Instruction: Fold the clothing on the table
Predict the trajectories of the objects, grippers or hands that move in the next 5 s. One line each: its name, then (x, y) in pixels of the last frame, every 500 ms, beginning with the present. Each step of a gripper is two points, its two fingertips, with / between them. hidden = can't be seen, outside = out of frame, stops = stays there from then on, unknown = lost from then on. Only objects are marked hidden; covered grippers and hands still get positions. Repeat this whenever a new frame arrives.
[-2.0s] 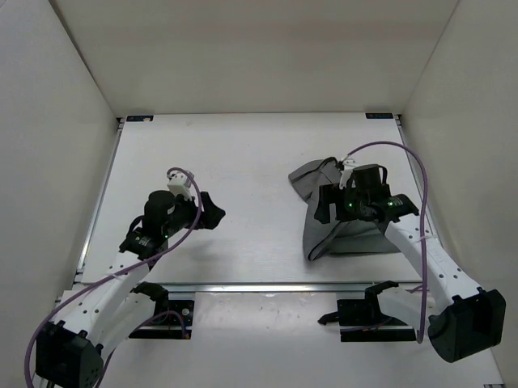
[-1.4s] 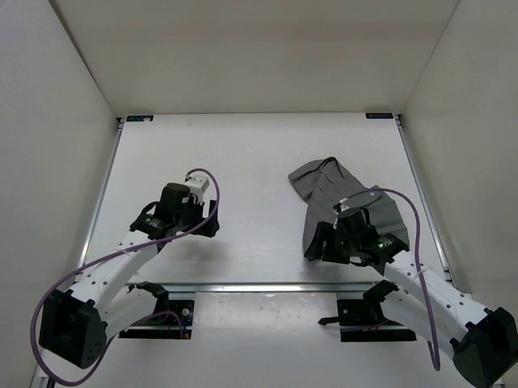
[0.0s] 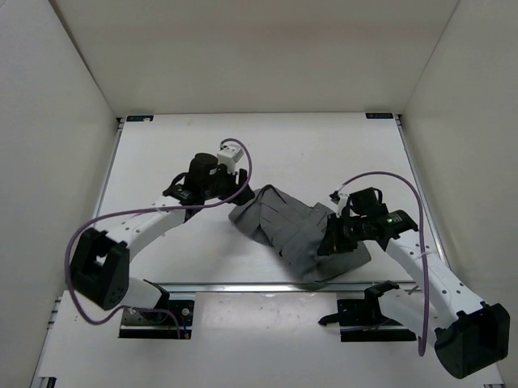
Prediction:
grey pleated skirt: (298, 235) (298, 234) (296, 233) (283, 231) (274, 229) (272, 228) (271, 228) (269, 217) (264, 195) (268, 189) (268, 165)
robot's left gripper: (241, 188)/(256, 194) (292, 181)/(305, 190) (307, 198)/(318, 208) (305, 209)/(305, 209) (251, 191)/(255, 192) (251, 182)/(263, 185) (253, 186)/(266, 189) (256, 185)/(257, 185) (220, 130)/(221, 130) (210, 129)/(211, 130) (206, 97)/(207, 97)
robot's right gripper: (319, 253)/(319, 253) (331, 266)/(331, 266) (331, 267)/(331, 267) (331, 267)/(331, 267) (322, 253)/(322, 253) (320, 250)/(320, 250) (320, 249)/(320, 249) (322, 244)/(322, 244) (334, 186)/(334, 186) (321, 145)/(321, 145) (326, 107)/(326, 107)

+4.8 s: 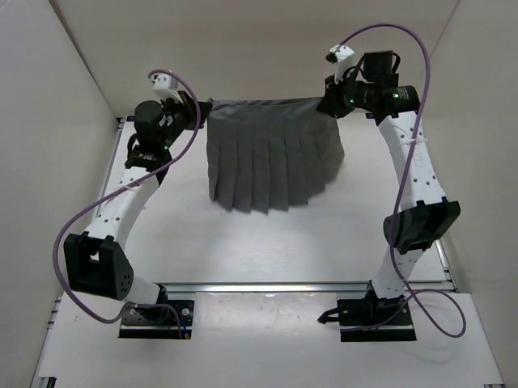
grey pleated skirt: (271, 151) (264, 185) (263, 207) (267, 203) (268, 185) (280, 178) stops
robot's left gripper: (210, 101)/(211, 101) (215, 174)/(216, 174) (210, 211)/(211, 211) (208, 176)/(209, 176) (211, 162)/(212, 162) (220, 151)/(220, 150) (226, 146)/(227, 146) (203, 152)/(219, 146) (204, 190)/(221, 184) (222, 197)/(222, 197) (223, 198)/(223, 198)
robot's right gripper: (320, 108)/(320, 108) (316, 186)/(316, 186) (313, 247)/(313, 247) (294, 174)/(294, 174) (300, 166)/(300, 166) (319, 164)/(319, 164) (324, 169)/(324, 169) (329, 163)/(341, 163) (335, 191)/(351, 196) (332, 193)/(344, 201) (333, 195)/(344, 204)

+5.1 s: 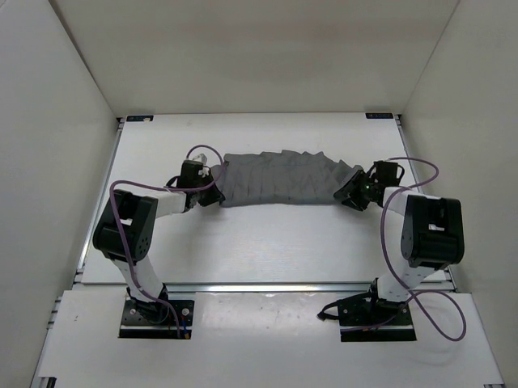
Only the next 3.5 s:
grey pleated skirt: (283, 179) (265, 183) (252, 187) (247, 189) (245, 189) stops
robot's left gripper: (223, 198)/(223, 198) (222, 205)/(222, 205) (221, 209)/(221, 209) (221, 209)/(221, 209) (218, 210)/(220, 210) (197, 189)/(203, 186) (198, 200)/(208, 197) (195, 211)/(218, 207)
robot's right gripper: (336, 196)/(341, 201) (302, 175)/(302, 175) (238, 194)/(238, 194) (221, 199)/(221, 199) (220, 213)/(221, 213) (217, 204)/(226, 200) (294, 179)/(311, 178) (296, 187)/(313, 186)

